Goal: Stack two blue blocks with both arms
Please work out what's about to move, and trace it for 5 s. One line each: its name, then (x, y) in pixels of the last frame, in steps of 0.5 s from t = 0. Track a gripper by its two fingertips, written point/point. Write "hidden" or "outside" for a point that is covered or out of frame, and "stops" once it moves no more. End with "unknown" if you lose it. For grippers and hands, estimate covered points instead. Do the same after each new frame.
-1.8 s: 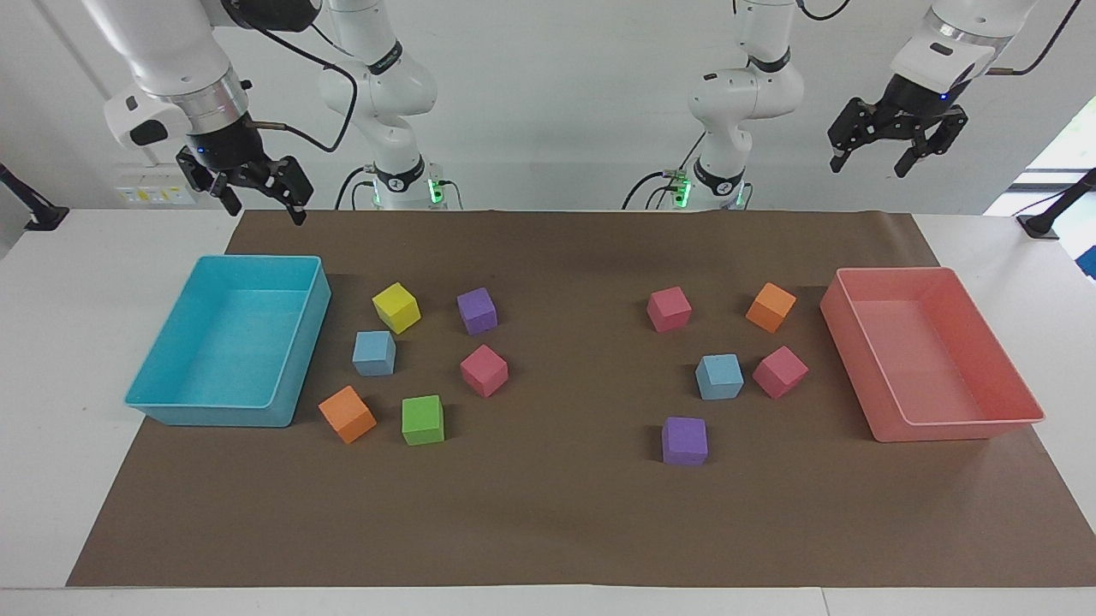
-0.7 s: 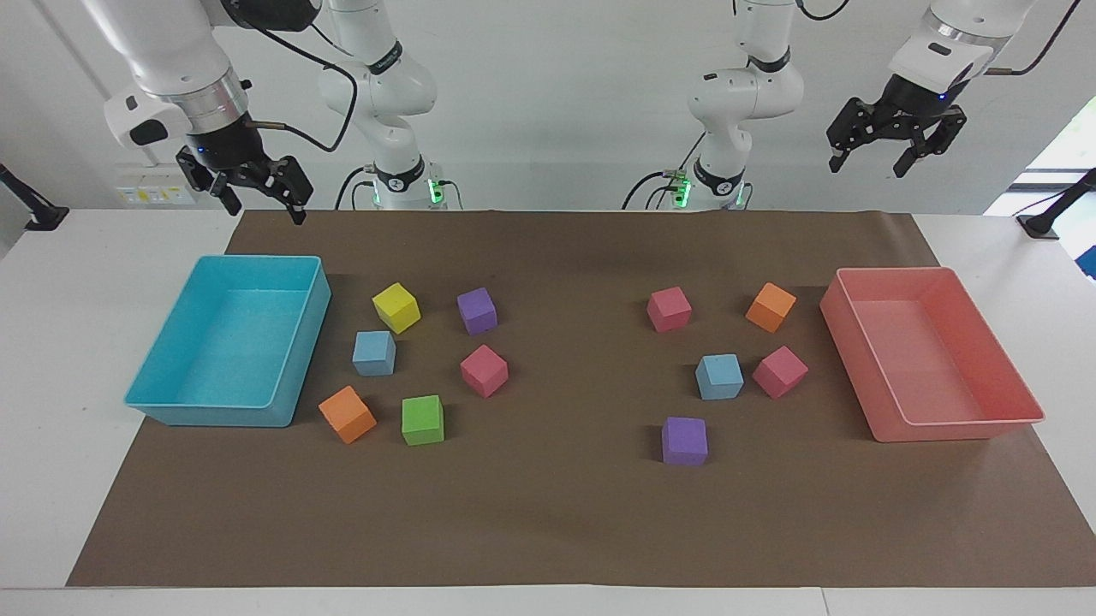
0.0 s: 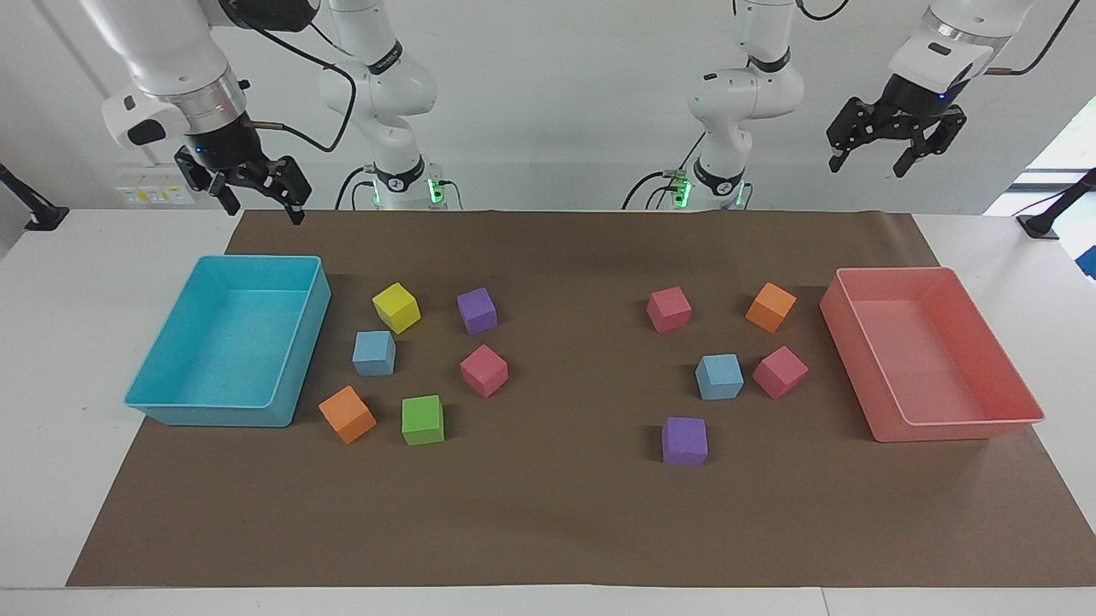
robot's right gripper: (236, 210)/(296, 220) (236, 211)/(296, 220) (238, 211)/(297, 220) (241, 209)/(300, 218) (241, 210)/(300, 219) (241, 210)/(300, 219) (241, 214)/(301, 222) (257, 243)/(315, 250) (281, 277)/(337, 283) (304, 318)/(355, 323) (325, 346)/(375, 348)

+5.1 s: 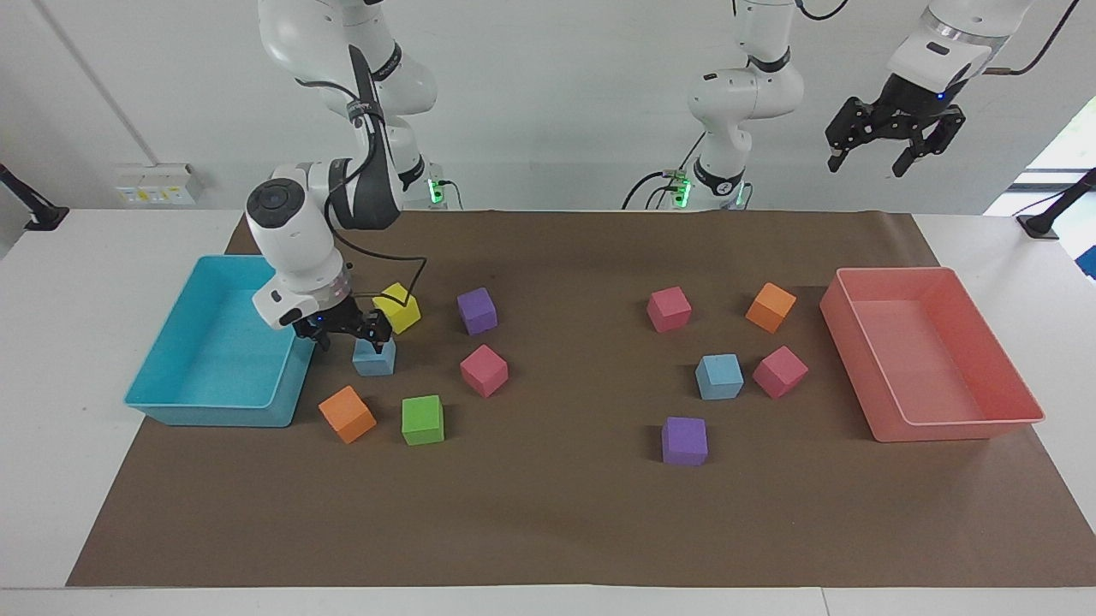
light blue block: (373, 352) (373, 352) (373, 352) (373, 352) (373, 353) (372, 355) (366, 358) (391, 357) (462, 342) (531, 335) (568, 332)
robot's right gripper: (328, 348)/(377, 350) (345, 357)/(392, 358) (349, 358)/(396, 358) (350, 358)/(396, 357) (356, 359)/(391, 358) (360, 360)/(388, 359) (354, 366)/(383, 365) (371, 362)/(402, 360) (442, 348)/(474, 346) (519, 340)/(548, 339) (554, 337)/(582, 337)

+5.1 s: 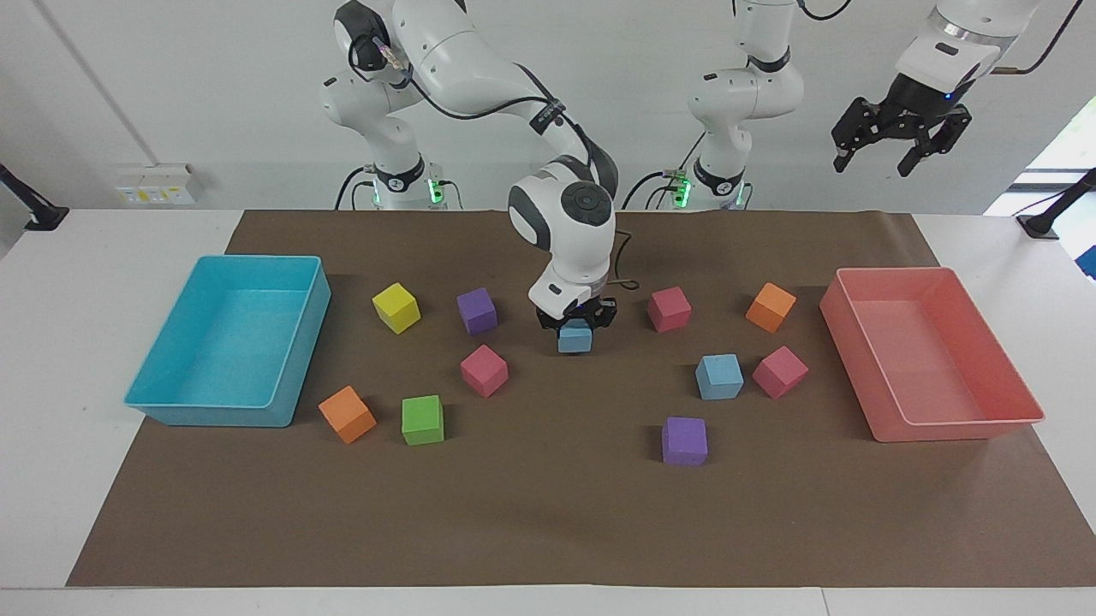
robot's left gripper: (843, 167)/(902, 171) (841, 167)/(901, 171) (839, 167)/(899, 171) (839, 170)/(900, 174) (839, 181)/(900, 184) (822, 235)/(883, 239) (789, 289)/(845, 291) (739, 343)/(791, 341) (714, 370)/(762, 367) (705, 384)/(752, 382) (705, 389)/(749, 387)
robot's right gripper: (559, 338)/(587, 337) (569, 341)/(596, 340) (566, 343)/(593, 343) (559, 341)/(604, 340) (557, 335)/(604, 334) (524, 331)/(567, 330) (530, 338)/(534, 338) (542, 335)/(543, 335) (546, 344)/(546, 344) (554, 344)/(555, 344) (558, 345)/(558, 345)

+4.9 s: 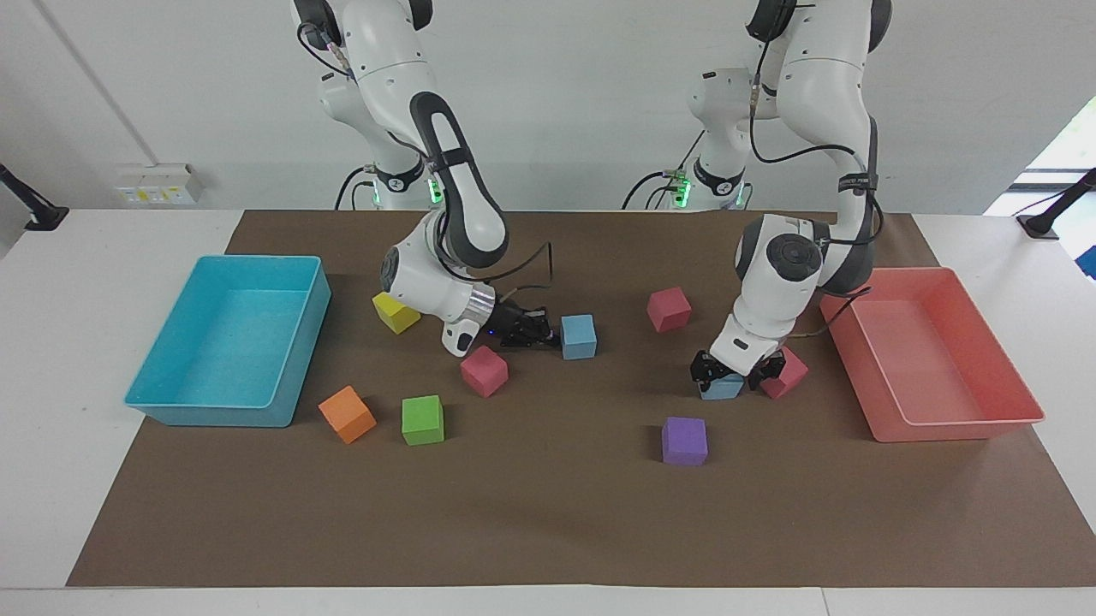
light blue block: (719, 376) (721, 372) (708, 352) (664, 326) (625, 307) (600, 306) (588, 310) (583, 313) stops
robot's left gripper: (704, 389)/(750, 387) (709, 380)/(742, 379) (694, 356)/(725, 353) (635, 320)/(667, 316) (612, 311)/(644, 308) (583, 310)/(614, 306) (573, 315)/(603, 311) (569, 319)/(599, 315) (567, 324)/(596, 319) stops

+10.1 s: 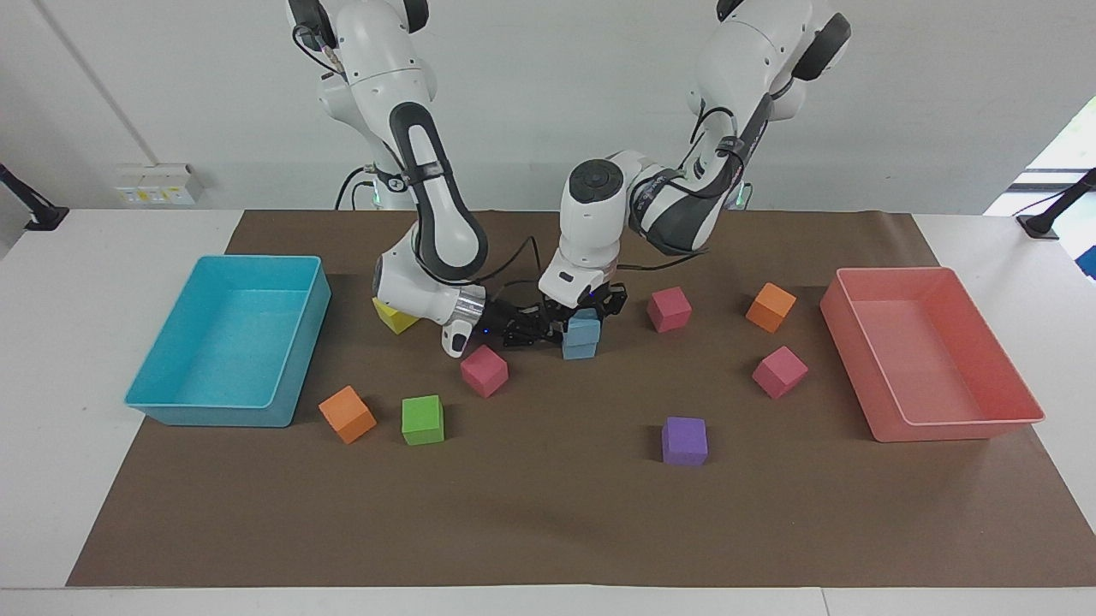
robot's left gripper: (566, 330)/(596, 326) (567, 330)/(595, 326) (559, 329)/(603, 323) (558, 329)/(605, 323) (564, 331)/(611, 324) (583, 326)/(632, 317) (671, 280)/(725, 272) (762, 237)/(819, 235) (813, 206)/(871, 205) (823, 180)/(882, 179) (828, 178)/(887, 179)
robot's right gripper: (560, 341)/(560, 340) (560, 341)/(560, 340) (560, 340)/(560, 340) (560, 340)/(560, 340) (560, 340)/(560, 340) (556, 343)/(556, 343) (543, 348)/(552, 342) (524, 354)/(548, 338) (522, 345)/(546, 329) (487, 333)/(517, 320) (381, 306)/(420, 299)

